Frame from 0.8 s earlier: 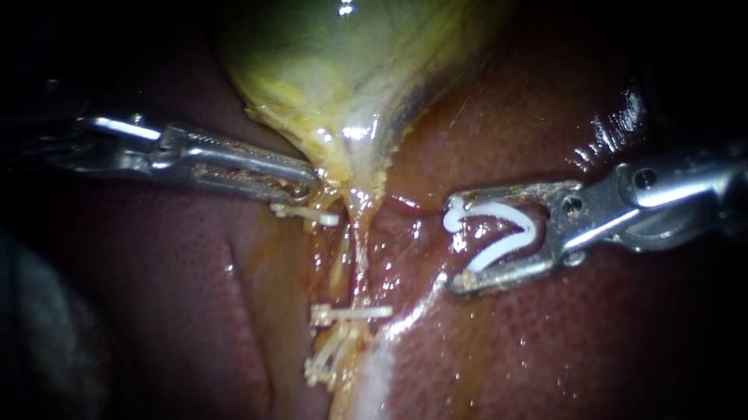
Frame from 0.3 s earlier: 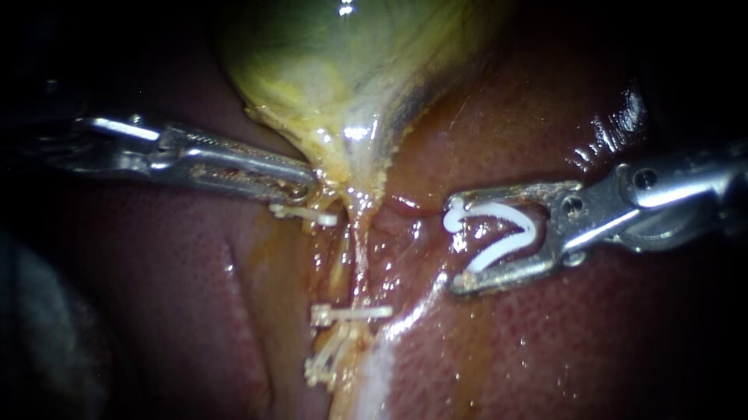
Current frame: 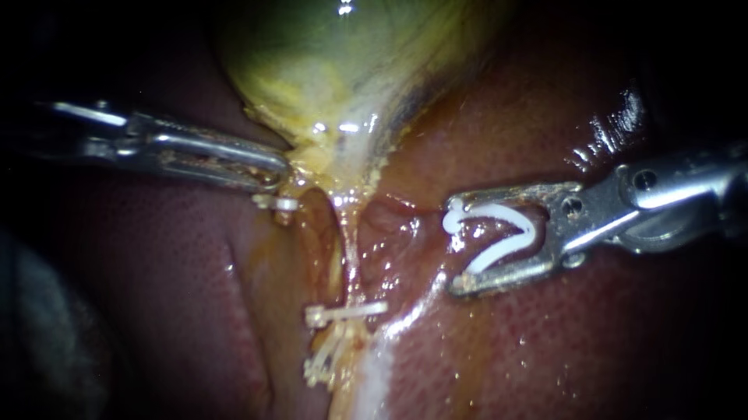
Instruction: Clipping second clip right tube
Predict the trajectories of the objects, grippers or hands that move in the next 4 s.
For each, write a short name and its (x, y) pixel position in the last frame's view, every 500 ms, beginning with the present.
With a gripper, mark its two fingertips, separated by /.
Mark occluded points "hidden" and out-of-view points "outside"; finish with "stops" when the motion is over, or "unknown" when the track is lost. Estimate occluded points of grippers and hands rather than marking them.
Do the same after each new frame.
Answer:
white surgical clip: (491, 236) (491, 236) (463, 238) (412, 243) (368, 248) (329, 255) (306, 271) (294, 290) (291, 298)
green gallbladder: (356, 70) (337, 56) (333, 54) (333, 54) (333, 54) (333, 54) (332, 56) stops
left forceps gripper: (289, 165)/(280, 187) (244, 129)/(236, 151) (233, 122)/(225, 144) stops
right clip applier gripper: (449, 203)/(452, 288) (449, 203)/(452, 289) (421, 204)/(423, 291) (376, 214)/(364, 294) (338, 225)/(320, 293) (301, 236)/(281, 295) (275, 251)/(261, 309) (257, 269)/(247, 331) (251, 282)/(242, 339)

